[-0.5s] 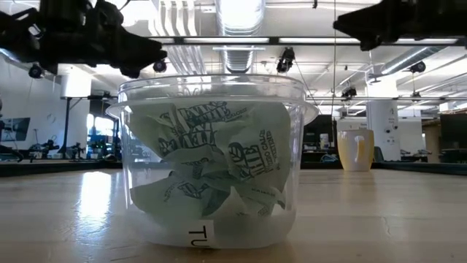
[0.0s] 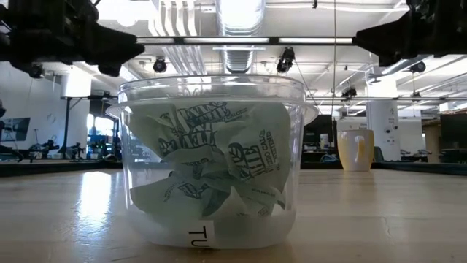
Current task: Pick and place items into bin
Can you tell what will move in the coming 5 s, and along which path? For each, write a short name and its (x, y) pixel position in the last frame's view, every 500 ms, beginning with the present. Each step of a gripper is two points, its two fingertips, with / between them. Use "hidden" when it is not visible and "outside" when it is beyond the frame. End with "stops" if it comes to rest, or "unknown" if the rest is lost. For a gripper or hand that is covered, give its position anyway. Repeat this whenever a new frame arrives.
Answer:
robot's left gripper: (144, 45)/(138, 37) (119, 35)/(109, 27) (123, 45)/(115, 35) (125, 44)/(116, 35) (123, 43)/(115, 34) (125, 47)/(118, 38) (125, 50)/(119, 42) (127, 61)/(121, 54) (127, 66)/(122, 60) (127, 71)/(121, 64) (127, 73)/(122, 67)
robot's right gripper: (355, 37)/(351, 41) (367, 34)/(362, 38) (374, 25)/(367, 31) (381, 8)/(372, 15) (371, 17)/(364, 23) (381, 22)/(374, 28) (377, 29)/(370, 34) (366, 60)/(361, 65) (363, 76)/(359, 80) stops

